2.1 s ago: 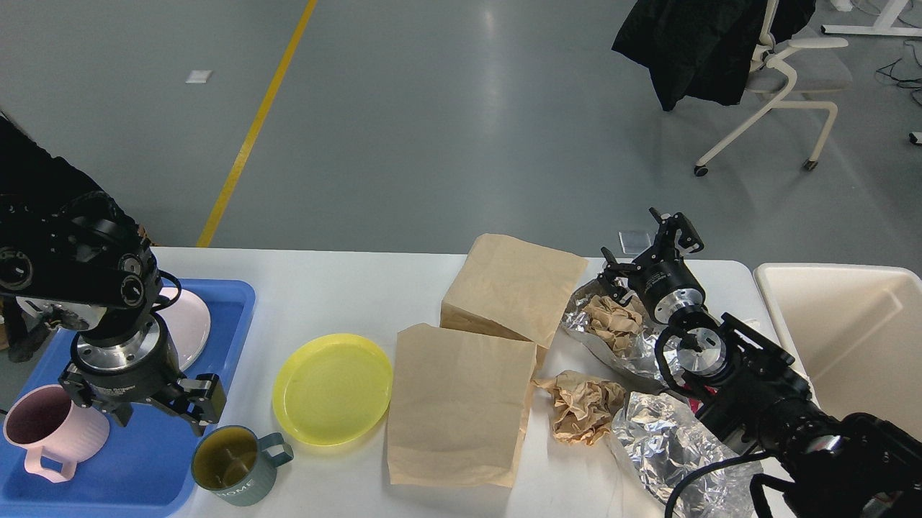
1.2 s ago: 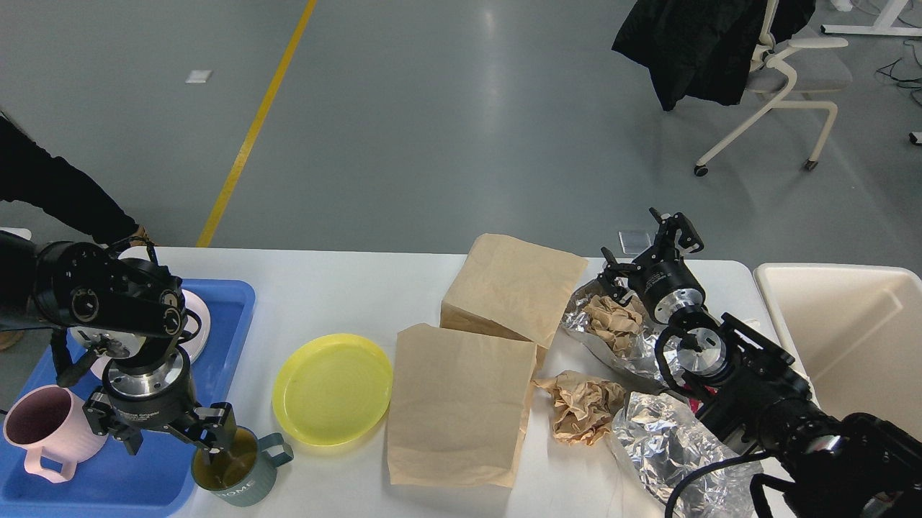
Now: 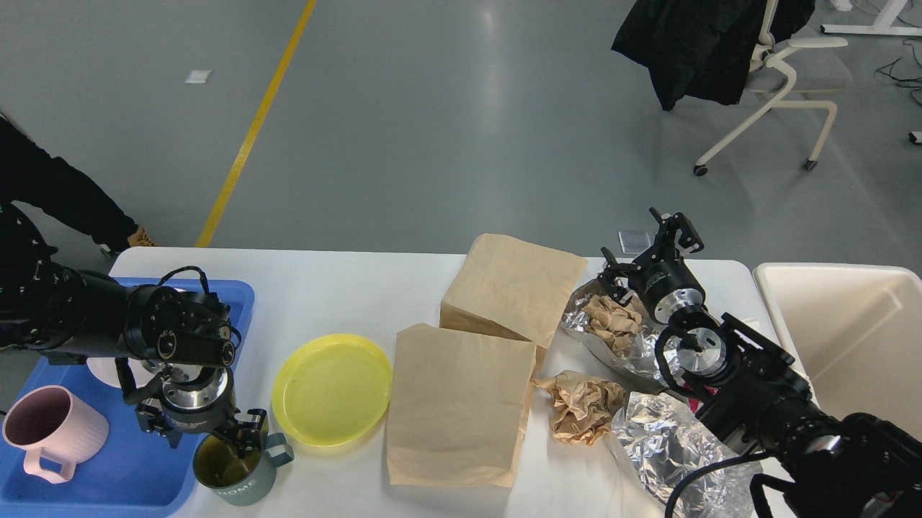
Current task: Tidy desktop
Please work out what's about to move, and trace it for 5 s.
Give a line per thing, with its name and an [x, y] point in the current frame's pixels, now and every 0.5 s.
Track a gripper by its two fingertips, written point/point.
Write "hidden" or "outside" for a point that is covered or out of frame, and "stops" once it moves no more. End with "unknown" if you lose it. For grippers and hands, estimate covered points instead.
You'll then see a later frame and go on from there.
green mug: [239, 466] [241, 465] [238, 466] [232, 451] [191, 389] [148, 325] [108, 285] [84, 394] [108, 404] [127, 423] [138, 430]
robot's left gripper: [243, 448]/[183, 439] [237, 446]/[200, 442] [206, 461]/[206, 461] [207, 449]/[207, 449] [172, 397]/[172, 397] [97, 284]/[97, 284] [66, 273]/[66, 273] [43, 398]/[43, 398] [72, 407]/[72, 407] [95, 425]/[95, 425] [104, 434]/[104, 434]

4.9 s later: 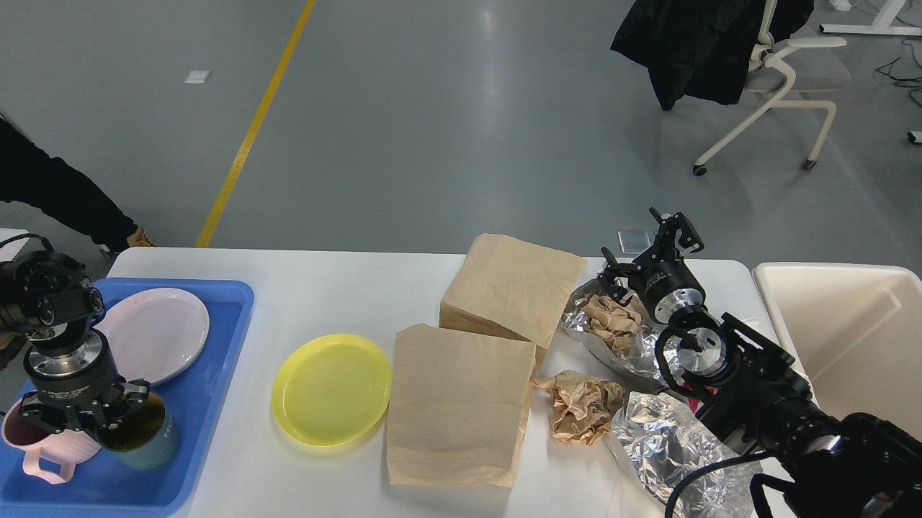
robot's left gripper: [103, 433]/[103, 433] [135, 423]/[83, 430] [123, 400]/[55, 409] [116, 239]/[42, 247] [231, 246]/[165, 245] [227, 244]/[159, 243] [269, 289]/[214, 294] [287, 341]/[236, 350] [286, 367]/[236, 378] [290, 376]/[244, 386] [296, 381]/[250, 392]

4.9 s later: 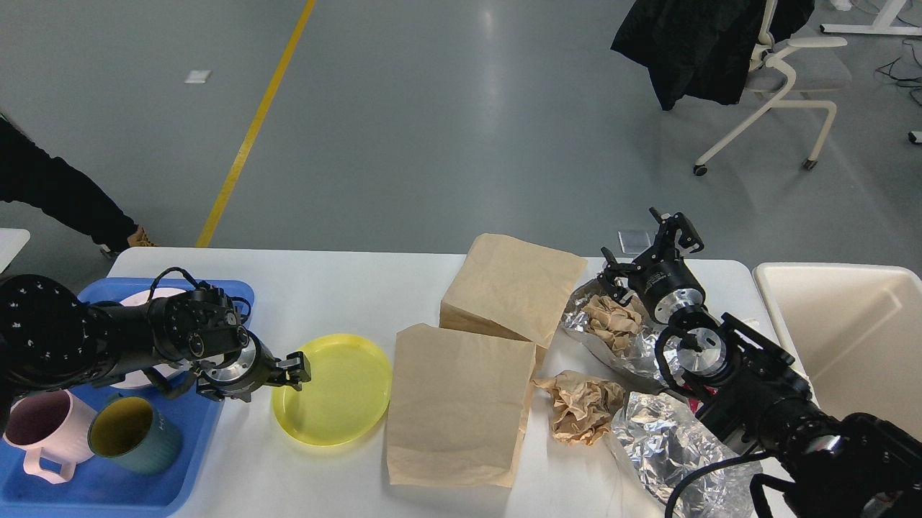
yellow plate: [333, 390] [333, 390] [323, 391] [326, 392] [315, 377] [275, 318] [199, 264] [133, 263] [102, 292] [93, 313] [89, 312]
robot's left gripper: [296, 382]/[250, 393] [278, 391]/[256, 396] [265, 399]/[261, 400] [254, 403]/[254, 403] [261, 377]/[261, 377] [213, 321]/[213, 321] [119, 263]/[119, 263] [66, 283]/[66, 283] [24, 331]/[24, 331] [23, 348]/[23, 348] [30, 352]/[30, 352]

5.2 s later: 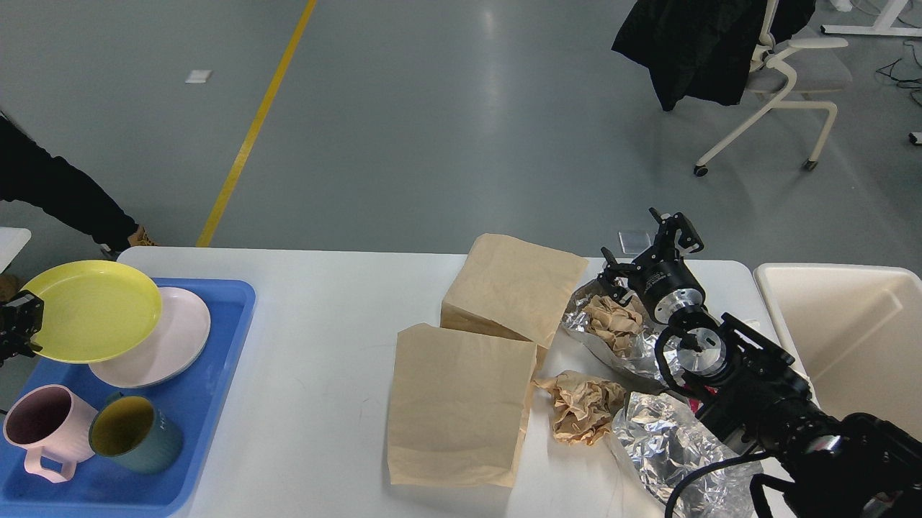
yellow plate: [88, 311] [107, 320] [120, 327] [129, 334] [137, 337] [137, 337] [139, 337] [142, 336] stops
robot's left gripper: [26, 346]/[26, 346] [51, 356]/[51, 357] [66, 352]/[47, 370] [68, 323]/[24, 364] outside outside outside outside/[42, 140] [118, 133]/[156, 186] [215, 198]/[244, 247] [219, 204]/[247, 252]

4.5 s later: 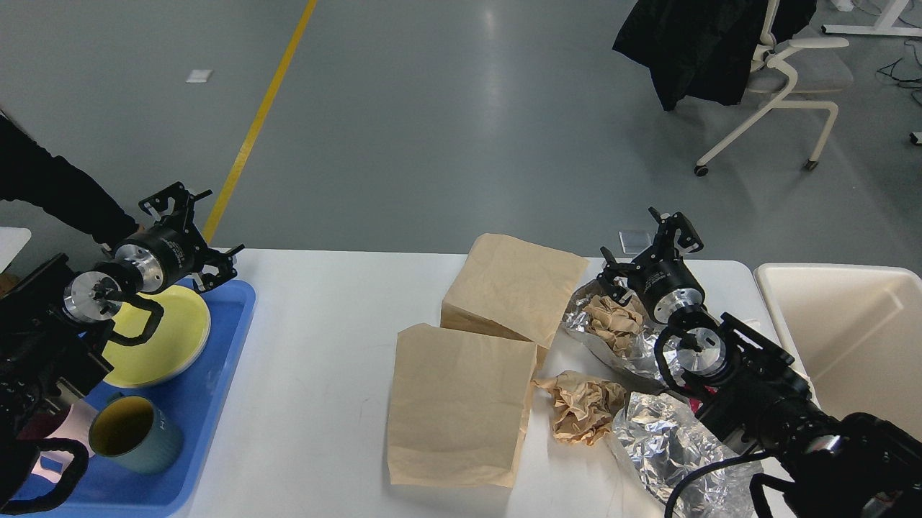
robot's left gripper: [213, 197]/[242, 246] [219, 203]/[247, 252] [228, 194]/[259, 241] [209, 192]/[253, 231] [181, 179]/[233, 210] [162, 173]/[218, 202] stops
robot's right gripper: [647, 209]/[604, 246] [647, 210]/[604, 246] [647, 209]/[604, 246] [647, 209]/[604, 246] [647, 209]/[604, 246] [647, 209]/[604, 246] [647, 209]/[604, 246] [639, 213]/[600, 253] [694, 126]/[660, 176] [823, 56]/[851, 109] [749, 107]/[797, 146]

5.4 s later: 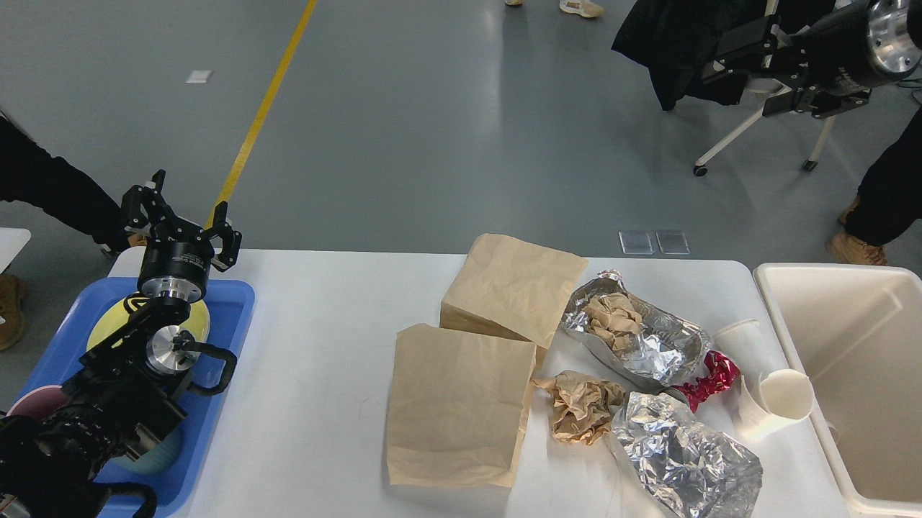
robot's right gripper: [703, 80]/[760, 109] [648, 213]/[718, 205] [627, 256]/[697, 243] [639, 251]/[710, 245] [631, 247]/[702, 238] [630, 266]/[699, 257] [617, 297]/[685, 290] [730, 323]/[802, 328] [800, 390]/[875, 404] [788, 399]/[857, 417] [808, 424]/[810, 424]

